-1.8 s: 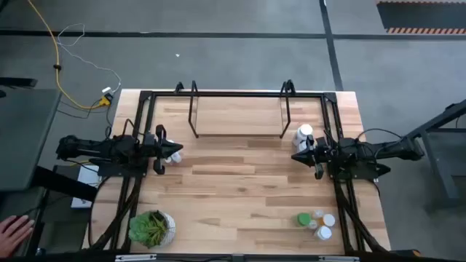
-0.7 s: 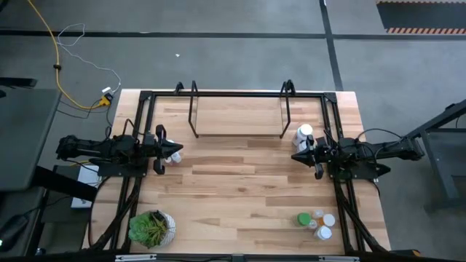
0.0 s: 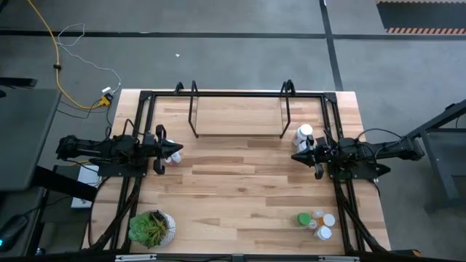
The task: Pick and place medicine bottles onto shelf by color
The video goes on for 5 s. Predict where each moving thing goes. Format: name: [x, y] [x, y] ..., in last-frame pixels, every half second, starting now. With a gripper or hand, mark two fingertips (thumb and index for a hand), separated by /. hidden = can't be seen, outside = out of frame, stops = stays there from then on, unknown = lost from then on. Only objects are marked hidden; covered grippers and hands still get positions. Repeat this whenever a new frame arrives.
robot's left gripper: [183, 148]/[183, 148] [183, 148]/[183, 148] [183, 148]/[183, 148] [178, 142]/[178, 142] [171, 117]/[172, 119] [167, 129]/[173, 139] [163, 141]/[177, 146] [162, 143]/[177, 146] [164, 145]/[180, 146] [168, 145]/[177, 146] [163, 139]/[171, 143]

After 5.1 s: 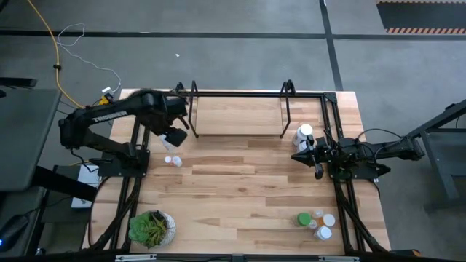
medium white medicine bottle: [167, 141] [207, 129] hidden hidden hidden [216, 102] [216, 102] [216, 102] hidden hidden hidden
human hand: outside outside [191, 255]/[181, 241] [191, 249]/[181, 235] [191, 243]/[181, 230] [190, 241]/[180, 227] [190, 240]/[179, 226] [188, 240]/[176, 226] outside outside outside
robot's left gripper: [164, 135]/[171, 140] [202, 117]/[204, 126] [220, 96]/[221, 105] [219, 95]/[219, 103] [216, 96]/[217, 104] [215, 96]/[216, 103] [214, 95]/[216, 104] [214, 92]/[217, 104] [221, 85]/[230, 95] [230, 104]/[236, 118] [201, 123]/[201, 137]

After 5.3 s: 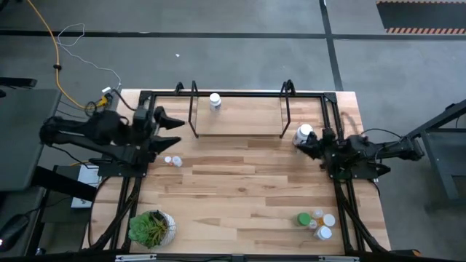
large white medicine bottle: [302, 135] [302, 135] [302, 135] [302, 135] [302, 135] [302, 135] [307, 133] [315, 131] [295, 95] [276, 91] [272, 99]
robot's left gripper: [184, 124]/[180, 139] [175, 119]/[170, 134] [175, 115]/[171, 128] [178, 118]/[174, 131] [178, 122]/[174, 135] stops
robot's right gripper: [296, 144]/[296, 144] [300, 127]/[300, 127] [300, 111]/[300, 111] [307, 125]/[311, 124] [299, 135]/[310, 128] [303, 135]/[313, 126] [301, 135]/[310, 126] [314, 127]/[321, 121] [301, 81]/[310, 74] [271, 98]/[275, 89] [270, 98]/[275, 90]

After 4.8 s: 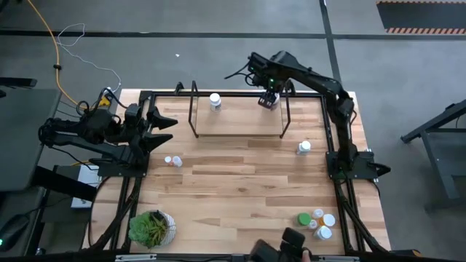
square white medicine bottle: [304, 148] [304, 148] [304, 148] [304, 148] [304, 148] [304, 148] [304, 148] [302, 148] [298, 147] [275, 139] [256, 116]
robot's right gripper: [270, 99]/[274, 91] [270, 99]/[277, 90] [272, 93]/[280, 82] [282, 106]/[290, 96] [308, 138]/[314, 127] [308, 153]/[310, 140] [304, 151]/[304, 138] [304, 154]/[304, 142] [305, 153]/[305, 146] [272, 137]/[273, 129] [256, 114]/[256, 107]

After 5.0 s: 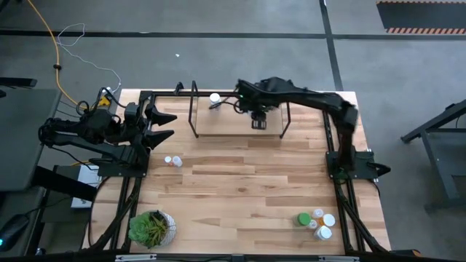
square white medicine bottle: [256, 116] [255, 108] stops
robot's left gripper: [178, 118]/[175, 132] [178, 118]/[175, 132] [178, 118]/[175, 131] [178, 118]/[175, 132] [178, 118]/[175, 132] [178, 119]/[176, 133] [181, 119]/[183, 133] [173, 144]/[175, 157] [175, 150]/[173, 164] [178, 154]/[175, 167] [178, 156]/[175, 168]
robot's right gripper: [256, 114]/[256, 107] [255, 108]/[256, 101] [256, 108]/[257, 99] [255, 108]/[256, 97] [250, 109]/[253, 99] [250, 129]/[250, 118] [259, 139]/[263, 128] [259, 138]/[262, 128] [260, 140]/[264, 129] stops

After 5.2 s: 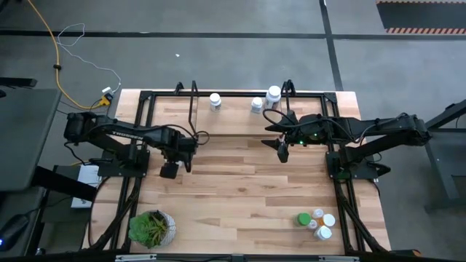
small white medicine bottle: [178, 162] [181, 161] [196, 154] hidden hidden hidden hidden hidden hidden hidden hidden
human hand: outside outside outside outside [179, 253]/[165, 247] [183, 251]/[171, 243] [182, 244]/[170, 235] [181, 238]/[171, 226] [181, 236]/[171, 224] outside outside
robot's left gripper: [178, 158]/[175, 167] [178, 161]/[177, 166] [197, 144]/[196, 151] [209, 118]/[210, 124] [202, 101]/[205, 106] [212, 100]/[215, 105] [208, 97]/[210, 102] [208, 98]/[208, 103] [206, 98]/[206, 103] [206, 96]/[206, 105] [212, 87]/[214, 99]

